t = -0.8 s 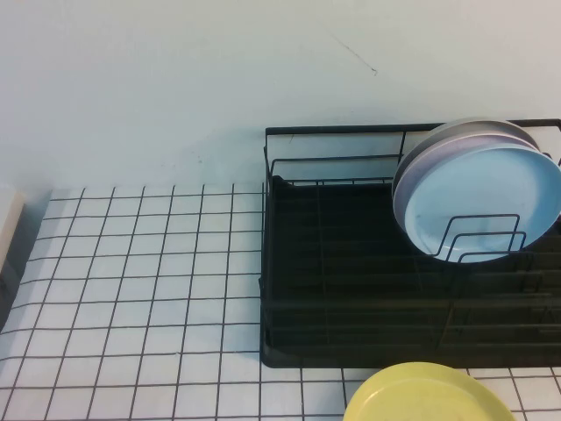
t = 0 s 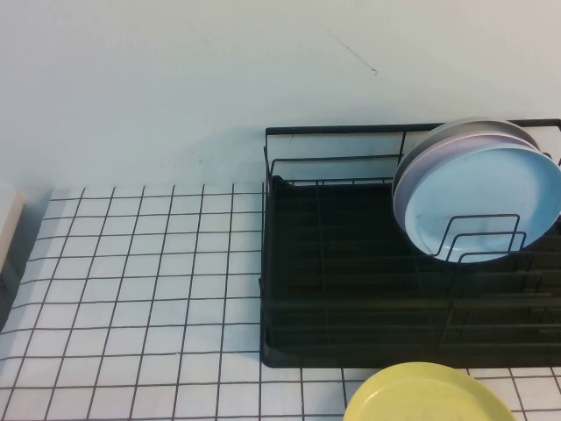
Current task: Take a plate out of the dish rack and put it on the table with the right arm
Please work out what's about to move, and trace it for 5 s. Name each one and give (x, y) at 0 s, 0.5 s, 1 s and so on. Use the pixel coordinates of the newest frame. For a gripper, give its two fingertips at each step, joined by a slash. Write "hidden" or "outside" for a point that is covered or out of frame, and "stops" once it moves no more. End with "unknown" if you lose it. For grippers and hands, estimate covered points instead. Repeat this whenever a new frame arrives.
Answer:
light blue plate: (485, 204) (485, 204) (485, 204) (485, 204) (485, 204) (485, 204) (485, 204) (485, 204) (493, 204) (515, 202) (536, 200)
right gripper: outside outside outside outside outside outside (535, 169)/(549, 164) (509, 176)/(522, 170) (493, 180)/(507, 174) outside outside

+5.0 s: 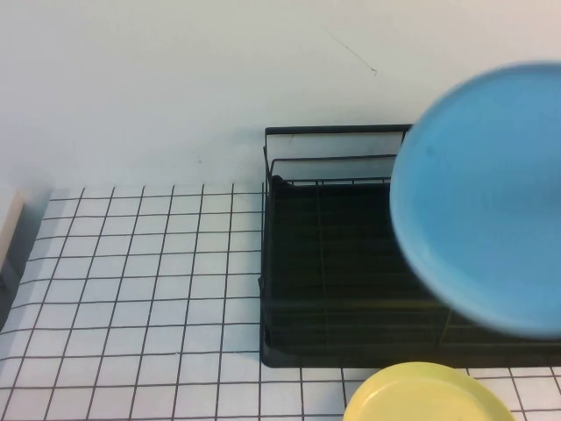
light blue plate: (536, 200) (465, 419) (453, 417) (447, 412) (448, 408) (441, 418) (432, 419) stops
right gripper: outside outside outside (506, 403)/(511, 417) (505, 397)/(509, 412) (493, 401)/(499, 417) (532, 376)/(545, 395) outside outside outside outside

